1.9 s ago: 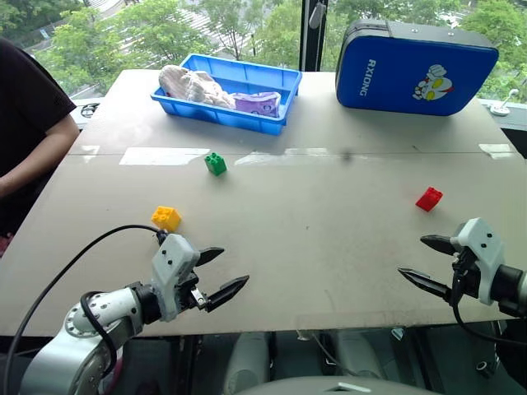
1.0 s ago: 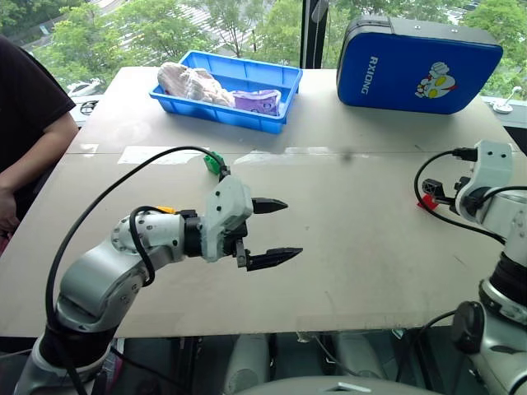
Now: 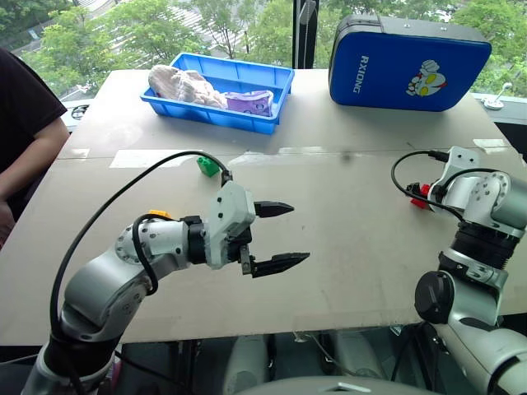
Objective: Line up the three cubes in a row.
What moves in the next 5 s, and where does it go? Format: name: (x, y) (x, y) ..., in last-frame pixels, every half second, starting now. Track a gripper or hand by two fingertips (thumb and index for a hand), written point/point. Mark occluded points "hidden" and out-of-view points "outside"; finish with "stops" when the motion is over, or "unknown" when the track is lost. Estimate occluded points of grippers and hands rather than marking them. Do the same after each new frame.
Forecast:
red toy brick: (422, 196) (423, 188) (389, 194) (355, 199) (328, 204) stops
left gripper: (295, 209)/(310, 254) (287, 216)/(304, 260) (273, 217)/(291, 260) (260, 219)/(279, 259) (249, 220)/(269, 258) (239, 208)/(263, 239) (228, 197)/(256, 219) (243, 221)/(260, 256) (242, 230)/(257, 268) (238, 232)/(254, 271) (232, 218)/(249, 252)
right gripper: (432, 188)/(411, 192) (431, 184)/(413, 191) (394, 187)/(384, 199) (357, 190)/(354, 208) (328, 193)/(331, 216) (334, 188)/(335, 216) (341, 183)/(339, 216) (335, 183)/(323, 210) (329, 190)/(321, 211) (324, 191)/(322, 211) (329, 185)/(326, 209)

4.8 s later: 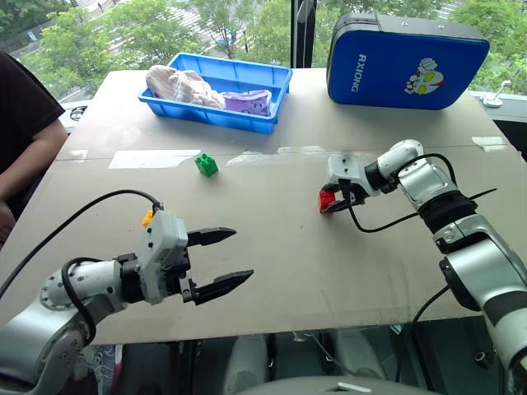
green toy brick: (207, 165) (209, 164) (211, 163) (213, 163) (235, 175) (270, 195) (277, 201) (282, 203) stops
yellow toy brick: (156, 223) (159, 222) (161, 220) (164, 219) (167, 218) (169, 217) hidden hidden (168, 216) stops
left gripper: (237, 232)/(254, 271) (224, 197)/(242, 223) (211, 163)/(231, 175) (209, 153)/(227, 163) (235, 170)/(245, 182) (272, 188)/(279, 206) (279, 193)/(285, 212) (285, 194)/(288, 218) (277, 194)/(281, 225) (217, 204)/(234, 222) (156, 215)/(187, 220)
right gripper: (322, 188)/(323, 211) (339, 179)/(330, 207) (357, 170)/(337, 202) (363, 167)/(335, 200) (371, 186)/(345, 222) (384, 210)/(366, 253) (388, 211)/(369, 257) (388, 211)/(367, 257) (384, 210)/(364, 258) (369, 208)/(354, 258) (353, 207)/(345, 259)
human hand: (13, 225)/(2, 239) (16, 223)/(4, 237) (18, 221)/(7, 235) (20, 219)/(9, 233) (22, 216)/(11, 230) stops

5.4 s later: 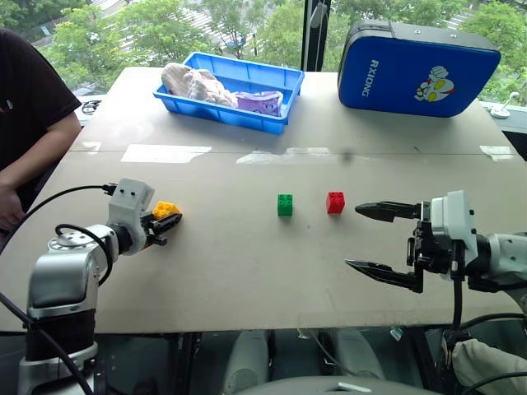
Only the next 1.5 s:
yellow toy brick: (167, 214) (219, 197) (240, 205) (240, 207)
left gripper: (163, 211)/(182, 215) (222, 191)/(231, 207) (242, 196)/(246, 216) (248, 194)/(247, 222)
right gripper: (355, 208)/(345, 262) (361, 208)/(348, 261) (363, 209)/(345, 262) (369, 209)/(349, 259)

